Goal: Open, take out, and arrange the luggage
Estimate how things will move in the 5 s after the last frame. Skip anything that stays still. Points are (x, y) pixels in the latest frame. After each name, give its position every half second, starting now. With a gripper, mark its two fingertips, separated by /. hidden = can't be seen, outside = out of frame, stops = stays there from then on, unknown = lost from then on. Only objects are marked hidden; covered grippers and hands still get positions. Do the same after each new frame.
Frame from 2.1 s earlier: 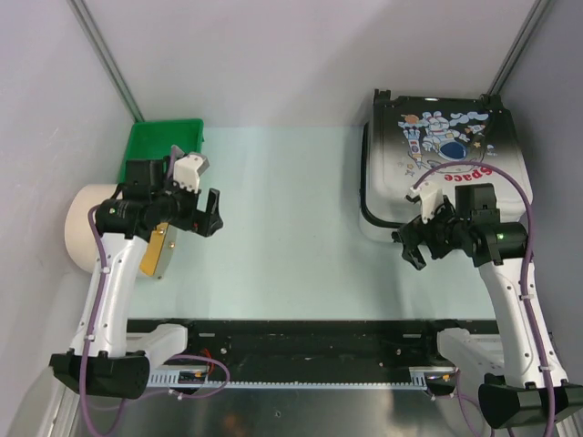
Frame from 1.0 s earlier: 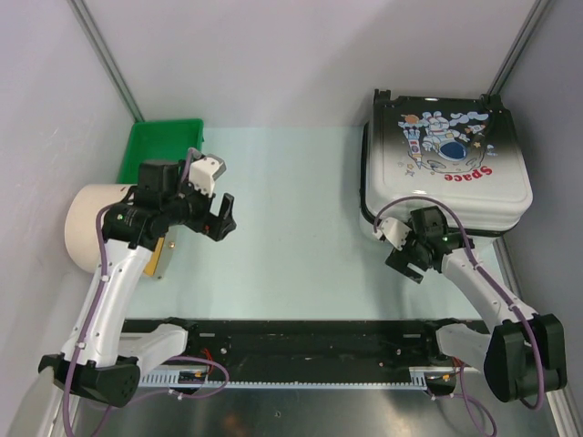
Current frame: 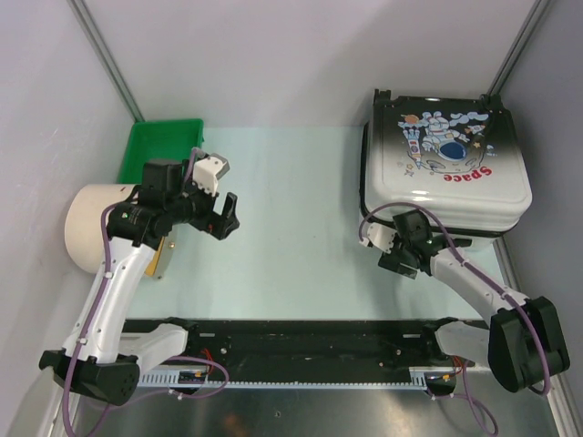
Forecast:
space-print hard-shell suitcase: (443, 169) (420, 177) (398, 184) (375, 192) (372, 192) (372, 192) (370, 192) (349, 184) (325, 173) stops
robot's left gripper: (212, 206)/(238, 222) (213, 206)/(239, 222) (198, 195)/(226, 202) (177, 173)/(204, 166) (182, 171)/(206, 160) (230, 221)/(250, 217) (255, 222)/(273, 222) (251, 220)/(268, 219) (235, 199)/(251, 195) (235, 207)/(252, 204) (236, 207)/(252, 204)
robot's right gripper: (405, 267)/(414, 242) (372, 259)/(384, 237) (309, 250)/(321, 226) (289, 270)/(301, 242) (254, 233)/(270, 201) (364, 149)/(395, 129) (466, 208)/(489, 200) (407, 231)/(422, 220) (353, 244)/(365, 227) (419, 171)/(444, 165) (423, 131)/(439, 143)

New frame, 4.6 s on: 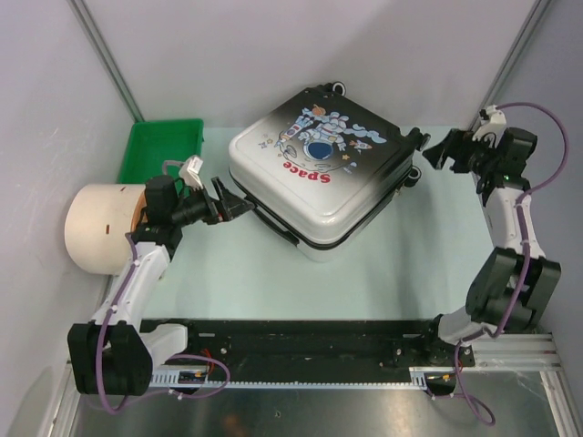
robot's left gripper: (235, 207)/(252, 204) (236, 207)/(252, 204) (236, 209)/(252, 205) (236, 209)/(253, 204) (235, 205)/(251, 201) (211, 168)/(234, 175) (217, 185)/(239, 191) (219, 188)/(240, 194) (220, 188)/(240, 193) (223, 193)/(241, 195) (224, 196)/(242, 197)
robot's right gripper: (424, 152)/(448, 153) (417, 129)/(431, 145) (403, 121)/(413, 137) (414, 132)/(418, 143) (433, 163)/(441, 188) (454, 178)/(479, 180) (394, 238)/(408, 230) (386, 226)/(395, 221) (385, 229)/(390, 225) (405, 218)/(405, 218) (392, 222)/(398, 218)

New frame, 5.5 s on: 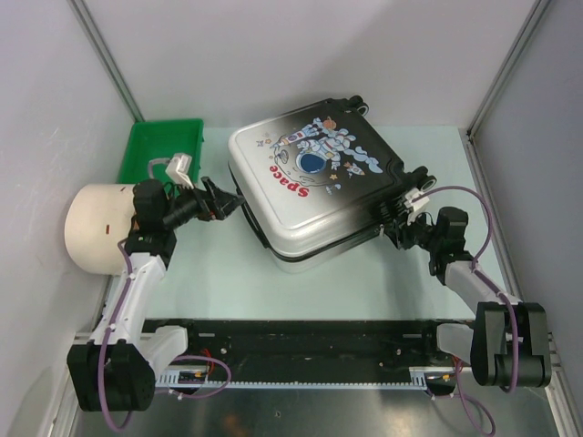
space-print hard-shell suitcase: (320, 180) (320, 180) (320, 180) (320, 180) (320, 180) (320, 180) (320, 180) (321, 178) (324, 171) (322, 167) (321, 165)
robot's left gripper: (224, 196)/(242, 197) (225, 197)/(242, 197) (225, 197)/(243, 198) (228, 205)/(244, 203) (229, 210)/(244, 204) (231, 221)/(243, 213) (246, 223)/(255, 216) (253, 214)/(253, 214) (258, 207)/(258, 207) (258, 200)/(258, 200) (242, 201)/(258, 192)
robot's right gripper: (384, 229)/(392, 222) (382, 231)/(392, 224) (387, 225)/(393, 221) (388, 223)/(388, 223) (400, 218)/(400, 218) (408, 211)/(408, 211) (408, 211)/(408, 211) (413, 203)/(413, 203) (414, 183)/(414, 183) (408, 164)/(412, 161) (421, 179)/(446, 163)

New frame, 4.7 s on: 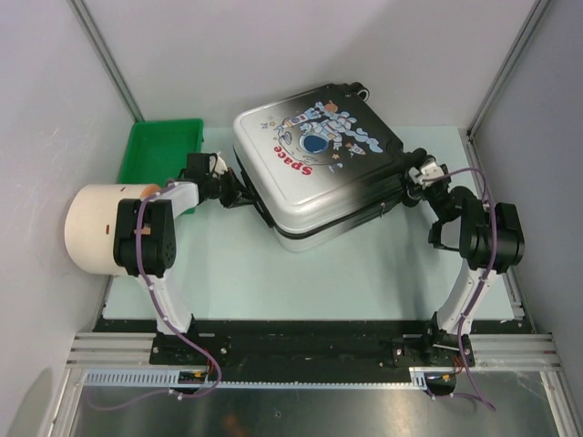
robot's left gripper: (257, 199)/(257, 199) (232, 192)/(251, 183) (228, 193)/(247, 185) (254, 192)/(271, 187) (254, 150)/(268, 146) (236, 157)/(254, 159) (240, 168)/(257, 171) (244, 170)/(260, 174) (245, 172)/(261, 174) stops
robot's right gripper: (410, 173)/(428, 163) (433, 180)/(457, 166) (418, 174)/(430, 178) (405, 188)/(408, 191) (388, 235)/(391, 237) (406, 231)/(415, 230) (385, 240)/(393, 229) (369, 240)/(375, 225) (365, 242)/(369, 229) (365, 241)/(369, 229) (351, 237)/(355, 226)

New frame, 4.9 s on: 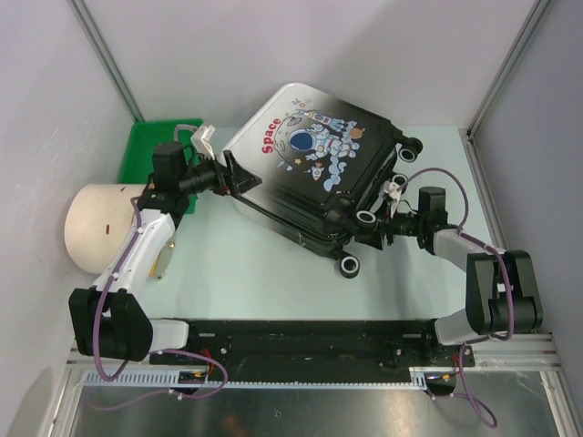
space-print hard-shell suitcase: (312, 170) (311, 170) (311, 170) (311, 170) (311, 170) (311, 170) (309, 171) (304, 174) (295, 173) stops
robot's left gripper: (244, 176)/(260, 179) (239, 175)/(256, 177) (238, 177)/(254, 179) (233, 175)/(251, 177) (324, 202)/(321, 241) (366, 206)/(353, 238) (359, 229)/(352, 242) (330, 243)/(321, 258) (322, 239)/(313, 253) (312, 247)/(295, 276) (278, 195)/(283, 231)
robot's right gripper: (354, 238)/(358, 226) (343, 240)/(348, 233) (347, 235)/(347, 235) (365, 216)/(365, 216) (365, 211)/(365, 211) (367, 209)/(367, 209) (378, 197)/(378, 197) (397, 184)/(397, 184) (387, 170)/(387, 170) (436, 176)/(456, 163) (434, 162)/(452, 150)

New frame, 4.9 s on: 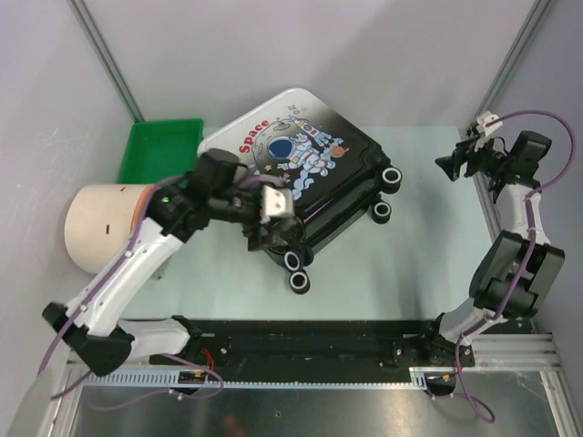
space-print hard-shell suitcase: (292, 176) (292, 176) (296, 174) (320, 174) stops
robot's left gripper: (287, 203)/(288, 241) (221, 184)/(244, 186) (230, 181)/(247, 172) (246, 155)/(261, 151) (247, 147)/(263, 155) (266, 160)/(277, 180) (269, 165)/(280, 185) (277, 172)/(288, 194) (260, 198)/(281, 221) (258, 214)/(286, 223) (263, 227)/(279, 230)
robot's right gripper: (437, 160)/(456, 145) (399, 148)/(408, 151) (385, 173)/(389, 175) (394, 209)/(395, 210) (419, 222)/(424, 221) (400, 228)/(402, 226) (393, 228)/(393, 225) (403, 224)/(403, 224) (403, 221)/(403, 221) stops

